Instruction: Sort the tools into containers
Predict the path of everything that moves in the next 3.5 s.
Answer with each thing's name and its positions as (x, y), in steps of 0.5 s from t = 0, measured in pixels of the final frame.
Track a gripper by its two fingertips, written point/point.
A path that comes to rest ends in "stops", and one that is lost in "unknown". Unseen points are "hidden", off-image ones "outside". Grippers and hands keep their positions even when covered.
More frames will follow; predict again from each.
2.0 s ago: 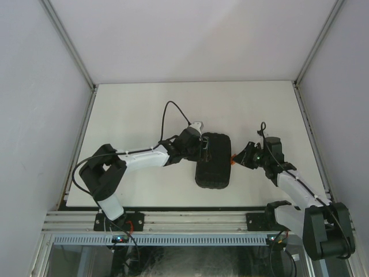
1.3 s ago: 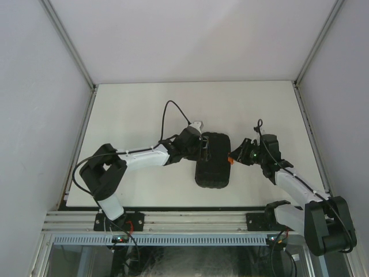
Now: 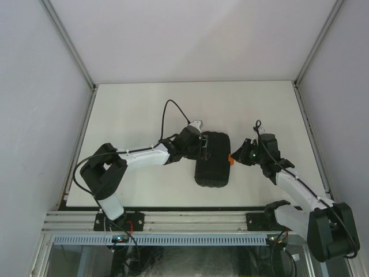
black tool case with orange latch: (213, 159) (213, 159) (213, 159) (213, 159) (214, 159) (213, 160) (209, 160) (206, 161)
robot's left gripper: (198, 156)/(209, 157) (199, 156)/(209, 157) (199, 155)/(209, 157) (199, 155)/(209, 157) (199, 155)/(209, 157) (198, 155)/(209, 156) (171, 147)/(186, 148) (133, 138)/(153, 136)
robot's right gripper: (232, 155)/(233, 156) (237, 159)/(238, 159) (236, 159)/(236, 160) (234, 161)/(235, 161) (231, 164)/(231, 164) (233, 162)/(235, 162) (249, 145)/(261, 148) (258, 144)/(278, 146)

